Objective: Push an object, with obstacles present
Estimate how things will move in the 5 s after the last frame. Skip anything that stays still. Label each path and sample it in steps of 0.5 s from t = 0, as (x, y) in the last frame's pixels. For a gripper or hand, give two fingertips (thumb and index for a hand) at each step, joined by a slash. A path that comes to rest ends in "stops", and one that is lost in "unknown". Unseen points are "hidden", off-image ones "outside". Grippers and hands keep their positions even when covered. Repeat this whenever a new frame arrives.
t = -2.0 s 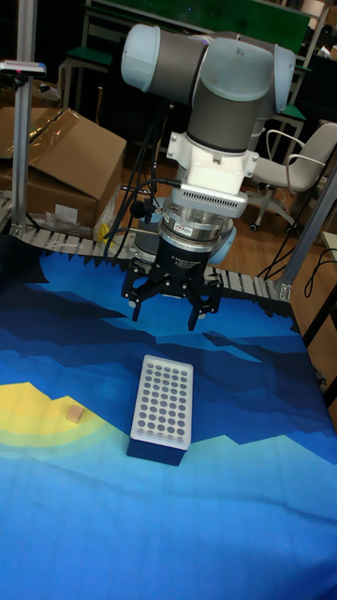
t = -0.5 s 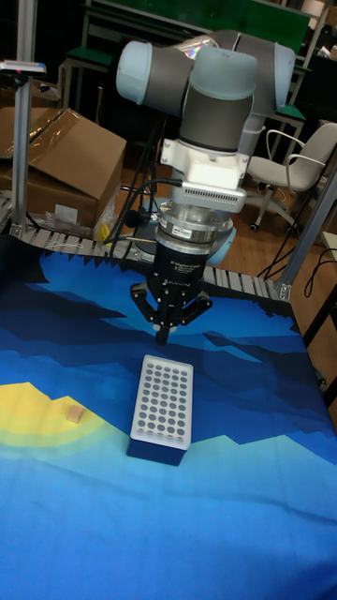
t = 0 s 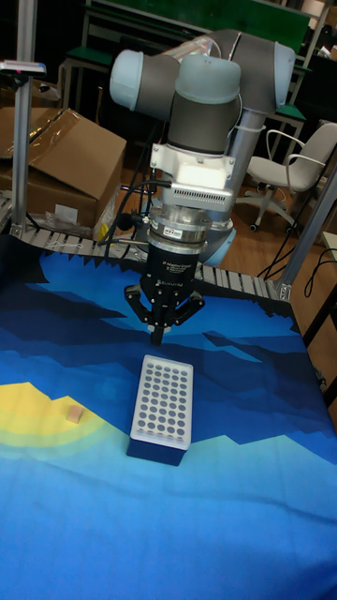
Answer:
black two-finger gripper: (153, 345)/(158, 345) (151, 337)/(156, 338) (148, 333)/(153, 334) (122, 336)/(126, 337) (92, 342)/(96, 343) (78, 344)/(82, 344) (68, 353)/(73, 353) (69, 387)/(73, 387) (69, 403)/(74, 403) (68, 404)/(73, 405) (71, 403)/(76, 403)

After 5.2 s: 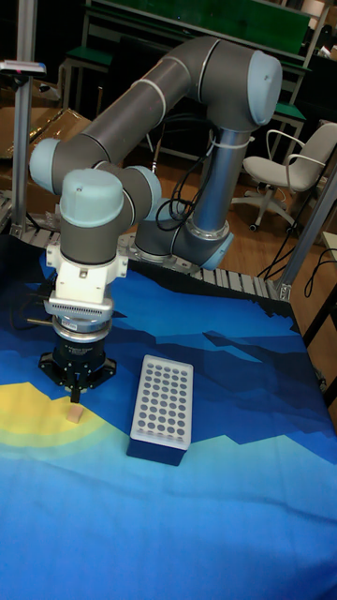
small wooden block: (75, 414) (75, 428) (74, 441) (74, 448) (73, 451) (83, 452) (93, 454) (118, 465) (134, 471) (152, 478) (166, 482)
blue box with white perforated top: (161, 410) (161, 410) (161, 410) (161, 410) (161, 410) (161, 410) (161, 410) (161, 410) (161, 410) (137, 407) (112, 404)
black two-finger gripper: (73, 402)/(77, 403) (74, 417)/(78, 417) (74, 431)/(79, 432) (66, 438)/(71, 439) (53, 440)/(57, 440) (66, 447)/(71, 448) (79, 454)/(84, 455) (104, 467)/(108, 468) (120, 472)/(124, 473) (138, 480)/(143, 481) (151, 484)/(156, 485)
human hand: outside outside outside outside outside outside outside outside outside (153, 412)/(136, 382) (142, 410)/(124, 385)

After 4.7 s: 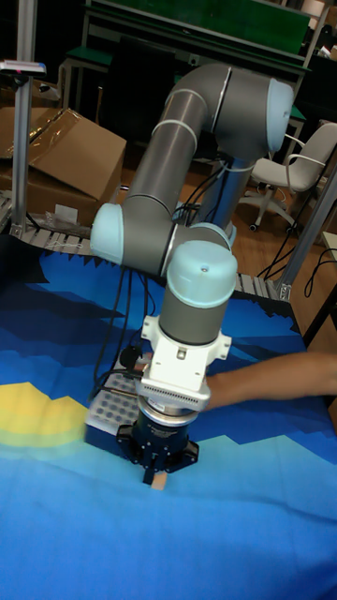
small wooden block: (159, 481) (170, 483) (174, 483) (175, 483) (175, 483) (175, 483) (175, 483) (175, 483) hidden hidden hidden
blue box with white perforated top: (124, 406) (104, 403) (104, 399) (104, 399) (104, 399) (104, 399) (104, 399) (102, 399) (97, 401) (95, 411) (94, 422)
black two-finger gripper: (145, 483)/(150, 484) (155, 485)/(160, 486) (160, 481)/(164, 482) (144, 483)/(149, 484) (128, 486)/(133, 487) (120, 486)/(125, 487) (133, 497)/(138, 498) (146, 505)/(150, 507) (164, 509)/(169, 510) (168, 493)/(173, 494) (171, 477)/(176, 478)
human hand: (153, 412)/(136, 382) (135, 409)/(116, 388) (221, 414)/(200, 399) (254, 413)/(236, 405) (265, 411)/(250, 407) (264, 411)/(250, 407) (255, 405)/(236, 398) (235, 399)/(210, 388) (177, 391)/(139, 369) (172, 392)/(137, 375) (167, 392)/(134, 381)

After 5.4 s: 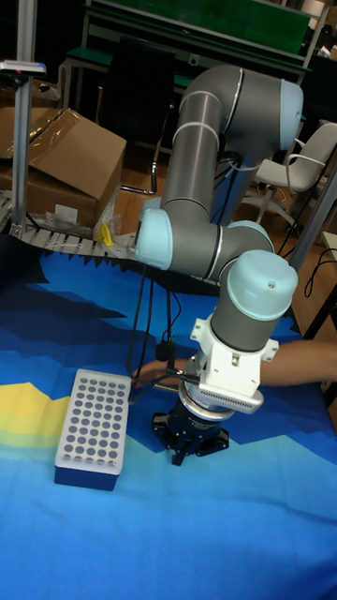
small wooden block: hidden hidden (179, 447) (179, 447) (179, 447) (179, 447) (179, 447) (193, 440) (191, 442) stops
black two-finger gripper: (174, 464)/(179, 466) (154, 453)/(158, 454) (134, 442)/(138, 443) (118, 444)/(123, 445) (103, 447)/(108, 448) (87, 449)/(92, 450) (92, 454)/(97, 455) (94, 440)/(100, 441) (95, 444)/(101, 445) (97, 453)/(102, 454) (101, 438)/(107, 439)
human hand: (163, 393)/(132, 385) (205, 402)/(182, 397) (246, 411)/(231, 408) (246, 409)/(231, 407) (245, 408)/(231, 407) (245, 407)/(231, 406) (205, 451)/(182, 434) (197, 449)/(186, 442) (201, 454)/(177, 437) (214, 439)/(190, 423) (220, 425)/(201, 413)

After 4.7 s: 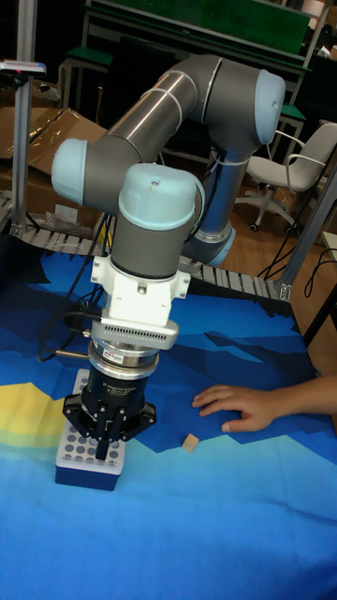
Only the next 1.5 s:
black two-finger gripper: (98, 459)/(103, 460) (104, 423)/(109, 425) (109, 388)/(114, 389) (114, 360)/(119, 361)
human hand: (222, 428)/(200, 414) (219, 423)/(201, 412) (217, 418)/(202, 409) (215, 414)/(202, 407)

